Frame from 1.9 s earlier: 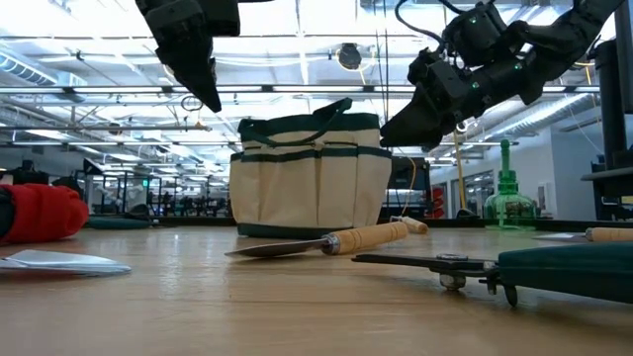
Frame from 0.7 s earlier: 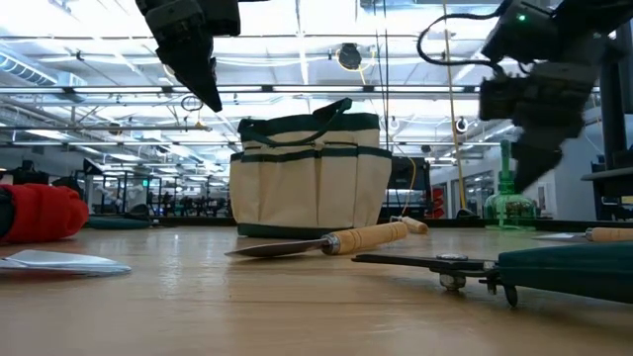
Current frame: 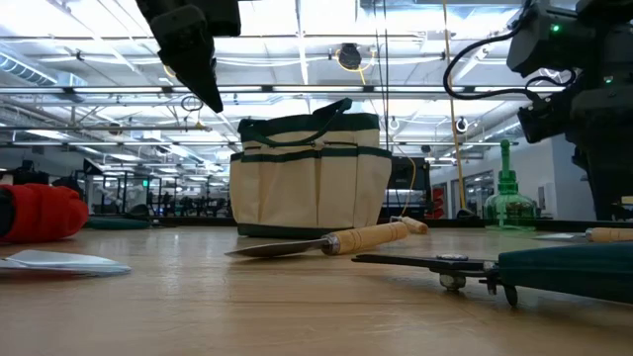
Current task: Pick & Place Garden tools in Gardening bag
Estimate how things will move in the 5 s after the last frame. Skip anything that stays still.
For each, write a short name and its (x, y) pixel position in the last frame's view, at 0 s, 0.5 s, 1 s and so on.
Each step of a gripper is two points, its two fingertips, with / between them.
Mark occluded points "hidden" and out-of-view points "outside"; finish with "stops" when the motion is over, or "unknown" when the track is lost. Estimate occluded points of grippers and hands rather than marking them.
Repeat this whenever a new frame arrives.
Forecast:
narrow trowel with wooden handle: (605, 235) (605, 235) (607, 235) (605, 235) (556, 220) (467, 144) (432, 55) (416, 64) (409, 72) (403, 78) (404, 80)
robot's left gripper: (222, 111)/(221, 109) (222, 111)/(221, 109) (222, 111)/(221, 109) (222, 111)/(222, 109) (222, 111)/(222, 109) (223, 111)/(223, 109) (231, 107)/(230, 104) (275, 71)/(273, 71) (322, 25)/(317, 31) (370, 32)/(367, 46) (382, 51)/(378, 67)
robot's right gripper: (602, 186)/(602, 194) (601, 207)/(600, 213) (610, 226)/(603, 228) (595, 226)/(593, 226) (525, 200)/(524, 203) (451, 124)/(450, 129) (425, 37)/(422, 44) (409, 49)/(409, 56) (397, 57)/(396, 66) (394, 64)/(393, 73) (395, 66)/(395, 76)

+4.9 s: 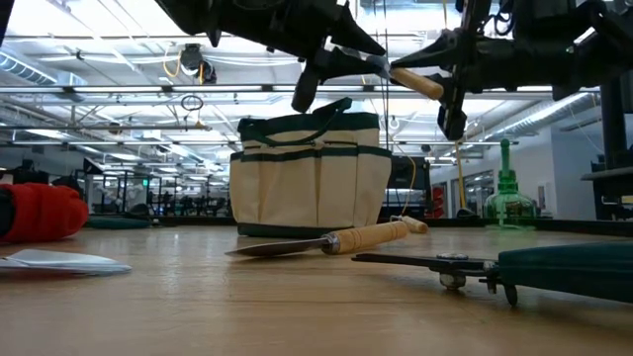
narrow trowel with wooden handle: (404, 77) (404, 90) (395, 99) (388, 105) (381, 111) (350, 86) (299, 108) hidden hidden hidden hidden
robot's left gripper: (381, 52)/(378, 67) (379, 61)/(375, 76) (373, 70)/(369, 85) (369, 82)/(367, 89) (353, 100)/(353, 101) (321, 81)/(321, 82) (266, 109)/(266, 109) (278, 126)/(278, 126) (294, 138)/(294, 138) (279, 183)/(279, 183) (287, 188)/(282, 191)
robot's right gripper: (395, 66)/(395, 76) (396, 78)/(396, 87) (387, 86)/(388, 94) (387, 87)/(388, 96) (383, 76)/(383, 90) (383, 71)/(384, 93) (384, 73)/(384, 94) (384, 73)/(384, 94) (384, 73)/(384, 93) (384, 74)/(384, 93) (383, 83)/(385, 99)

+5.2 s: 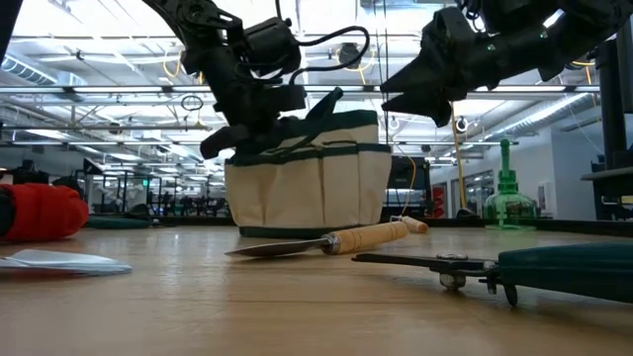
beige and green canvas gardening bag: (309, 179) (315, 179) (318, 178) (318, 178) (318, 178) (318, 178) (321, 178) (324, 178) stops
hand rake with wooden handle: (396, 222) (396, 222) (396, 222) (396, 222) (396, 222) (396, 222) (398, 222) (401, 222) (403, 221) (404, 216) (395, 178)
robot's left gripper: (290, 186)/(283, 190) (298, 181)/(291, 186) (304, 177)/(298, 182) (304, 176)/(298, 181) (305, 176)/(299, 181) (305, 176)/(299, 181) (311, 171)/(306, 176) (311, 171)/(305, 177) (313, 170)/(307, 175) (313, 157)/(307, 165) (310, 115)/(306, 122)
robot's right gripper: (386, 89)/(387, 105) (390, 135)/(399, 140) (395, 168)/(405, 170) (402, 194)/(413, 194) (406, 197)/(419, 197) (415, 203)/(428, 203) (408, 208)/(421, 208) (410, 227)/(421, 225) (415, 228)/(419, 227) (412, 219)/(416, 219) (399, 182)/(403, 183)

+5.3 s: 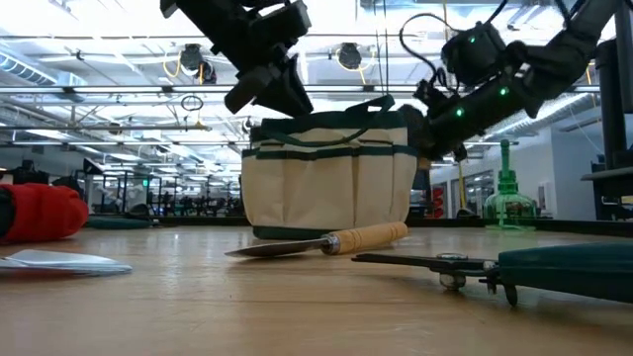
hand rake with wooden handle: (388, 151) (374, 122) (369, 113) (370, 113) (370, 113) (370, 112) (367, 108) (359, 100) (347, 89) (335, 78) (333, 83)
robot's left gripper: (312, 108)/(310, 116) (331, 80)/(331, 88) (335, 85)/(334, 93) (335, 85)/(334, 93) (332, 100)/(330, 111) (334, 97)/(332, 108) (336, 104)/(335, 107) (330, 105)/(330, 106) (317, 94)/(317, 95) (300, 89)/(300, 90) (296, 101)/(296, 101)
robot's right gripper: (394, 154)/(398, 155) (380, 129)/(383, 132) (374, 115)/(376, 120) (372, 111)/(374, 116) (372, 109)/(374, 114) (372, 109)/(374, 114) (373, 111)/(375, 116) (373, 112)/(375, 119) (374, 116)/(378, 125) (376, 122)/(380, 130) (376, 122)/(380, 131)

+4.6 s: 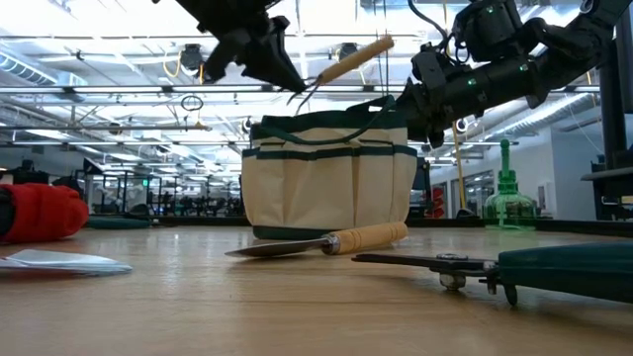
hand rake with wooden handle: (340, 71) (332, 92) (328, 130) hidden hidden hidden hidden hidden hidden hidden hidden
robot's left gripper: (303, 89)/(303, 89) (295, 103)/(295, 103) (295, 145)/(295, 145) (285, 177)/(285, 177) (285, 192)/(282, 196) (290, 188)/(287, 192) (294, 117)/(291, 120) (288, 107)/(286, 110) (290, 100)/(288, 103) (293, 93)/(290, 96) (293, 93)/(290, 95)
robot's right gripper: (376, 122)/(379, 130) (376, 122)/(380, 131) (376, 122)/(380, 131) (376, 123)/(380, 131) (377, 126)/(381, 134) (379, 128)/(382, 134) (380, 120)/(379, 125) (375, 93)/(373, 94) (397, 83)/(385, 86) (429, 66)/(407, 80) (397, 36)/(377, 55)

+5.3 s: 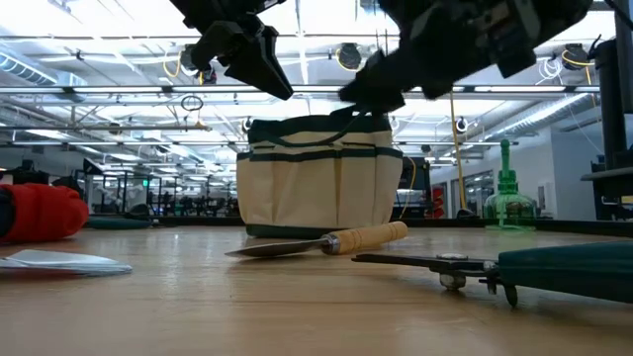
wide trowel with wooden handle: (320, 242) (321, 242) (323, 242) (321, 227) (314, 183) (304, 122) (301, 87) (309, 91) (317, 95) (313, 98) hidden
robot's left gripper: (292, 94)/(289, 96) (291, 95)/(288, 97) (288, 98)/(285, 100) (288, 98)/(285, 100) (288, 98)/(285, 100) (292, 93)/(291, 94) (301, 84)/(300, 85) (299, 85)/(298, 87) (286, 85)/(288, 88) (283, 84)/(285, 88) (272, 73)/(275, 76)
robot's right gripper: (370, 85)/(351, 100) (396, 212)/(376, 215) (396, 234)/(378, 234) (392, 235)/(384, 235) (399, 187)/(388, 191) (369, 130)/(364, 135) (355, 116)/(353, 120) (362, 76)/(360, 80) (356, 93)/(356, 96) (351, 96)/(351, 98) (350, 141)/(350, 142)

